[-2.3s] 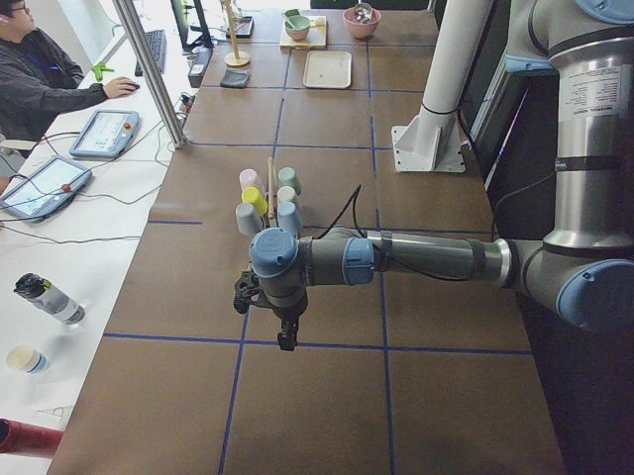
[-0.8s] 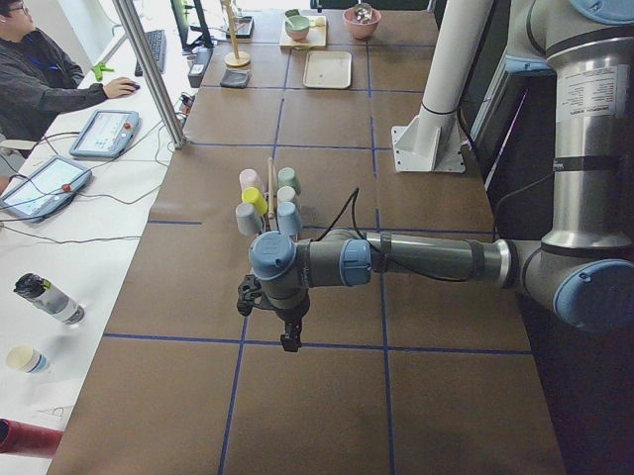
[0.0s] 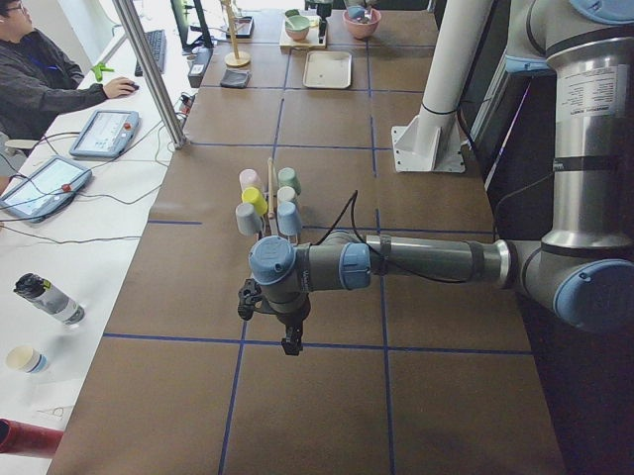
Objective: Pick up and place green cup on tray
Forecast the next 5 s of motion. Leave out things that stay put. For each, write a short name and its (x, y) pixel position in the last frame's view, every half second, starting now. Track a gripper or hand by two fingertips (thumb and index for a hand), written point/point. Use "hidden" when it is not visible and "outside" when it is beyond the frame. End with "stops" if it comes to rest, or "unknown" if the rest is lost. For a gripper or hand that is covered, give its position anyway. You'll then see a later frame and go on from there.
cream tray: (328, 69) (328, 69) (328, 69) (329, 70) (332, 72) (325, 83) (314, 96) (308, 110) (316, 122) (323, 133) (330, 144)
robot's right gripper: (322, 42)/(321, 36) (328, 53)/(328, 47) (333, 55)/(332, 51) (334, 55)/(333, 54) (333, 55)/(333, 54) (324, 53)/(323, 52) (308, 60)/(308, 60) (316, 89)/(316, 88) (332, 109)/(332, 109) (339, 118)/(339, 117) (336, 119)/(336, 118)

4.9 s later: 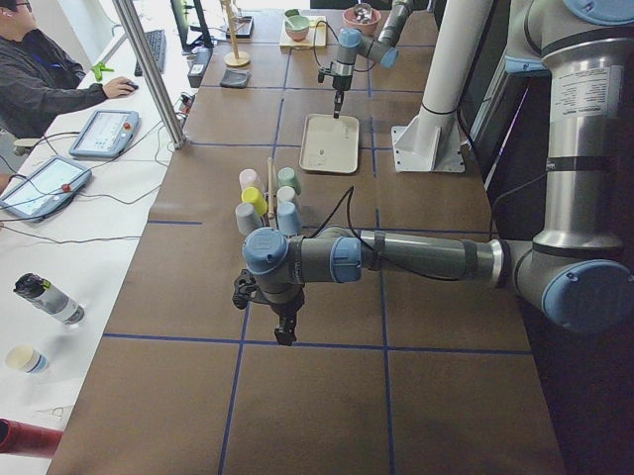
robot's left gripper: (293, 338)/(301, 304) (292, 337)/(300, 304) (291, 336)/(299, 303) (289, 333)/(299, 300) (280, 325)/(292, 294) (244, 300)/(260, 270) (226, 243)/(246, 219) (220, 186)/(248, 176) (228, 162)/(258, 166) (244, 144)/(272, 153) (259, 138)/(283, 153)
robot's right gripper: (337, 119)/(337, 118) (325, 110)/(327, 104) (307, 68)/(306, 57) (315, 29)/(309, 20) (336, 1)/outside outside outside stops

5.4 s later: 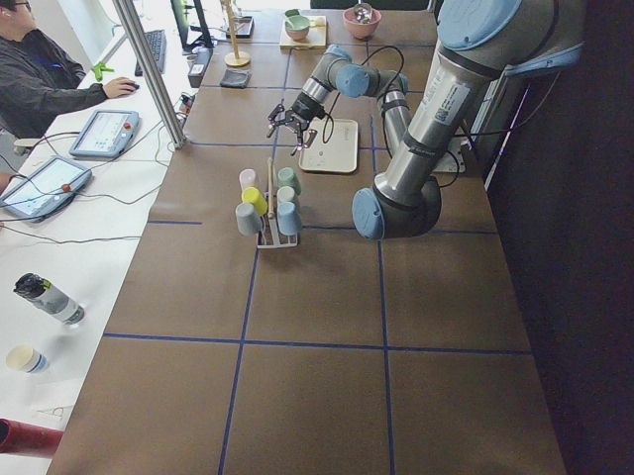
green cup: (289, 181) (289, 181) (289, 181) (289, 181) (289, 181) (289, 181) (290, 181) (290, 182) (289, 179) (287, 174) (285, 169)
robot's left gripper: (269, 139)/(290, 156) (276, 148)/(295, 164) (284, 156)/(302, 171) (285, 164)/(302, 179) (284, 170)/(301, 185) (282, 178)/(300, 192) (281, 181)/(300, 195) (281, 183)/(299, 197) (282, 183)/(296, 195) (280, 177)/(294, 189) (277, 170)/(291, 183)

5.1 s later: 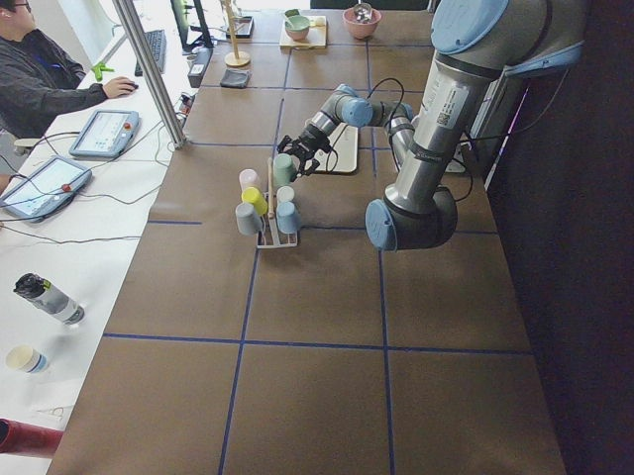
green cup: (284, 168) (287, 158) (293, 139) (301, 125) (307, 117) (306, 122) (312, 132) (318, 133) (324, 133) stops
robot's left gripper: (276, 169)/(291, 182) (279, 154)/(294, 167) (284, 134)/(301, 147) (290, 120)/(307, 126) (297, 114)/(312, 113) (295, 123)/(308, 117) (299, 134)/(312, 128) (314, 136)/(327, 130) stops

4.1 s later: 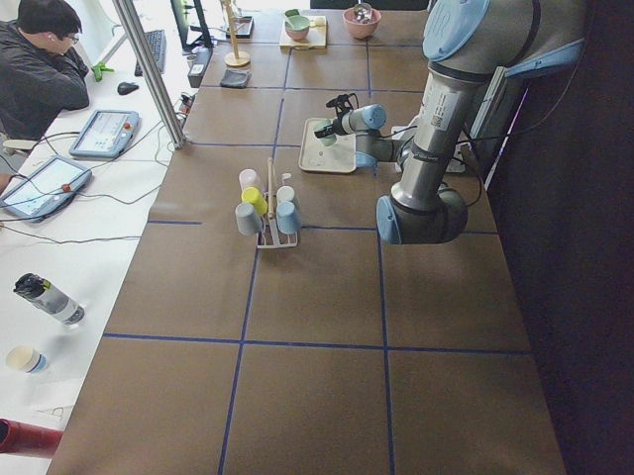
human hand on the left: outside outside outside outside (54, 57)/(58, 53) (54, 57)/(58, 53) (55, 55)/(59, 50) (59, 49)/(62, 42) (63, 43)/(65, 35) (65, 38)/(67, 29) (64, 37)/(65, 27)
robot's left gripper: (317, 134)/(330, 127) (316, 135)/(330, 128) (316, 138)/(330, 131) (316, 138)/(331, 131) (316, 138)/(331, 131) (317, 138)/(332, 131) (318, 137)/(333, 130) (319, 137)/(334, 130) (317, 120)/(335, 113) (314, 108)/(333, 102) (307, 121)/(327, 114)

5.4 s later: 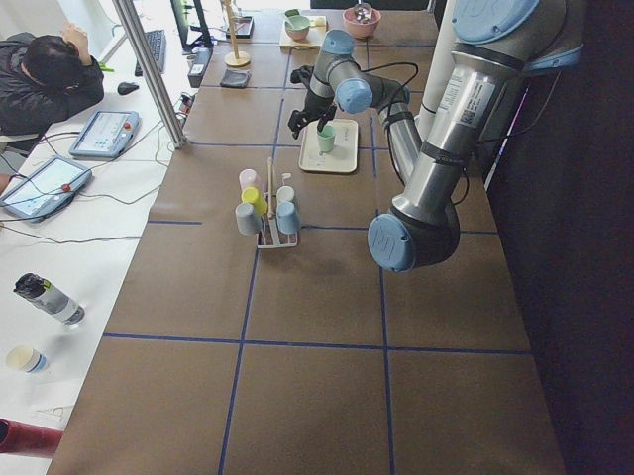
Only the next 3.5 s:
human hand on the left: (63, 37)/(64, 26) (59, 38)/(59, 27) (56, 39)/(54, 28) (54, 40)/(50, 28) (51, 41)/(46, 28) stops
robot's left gripper: (297, 136)/(319, 129) (279, 183)/(300, 169) (295, 258)/(306, 233) (307, 328)/(318, 297) (307, 342)/(315, 306) (305, 341)/(313, 305) (310, 351)/(316, 314) (319, 357)/(323, 320)

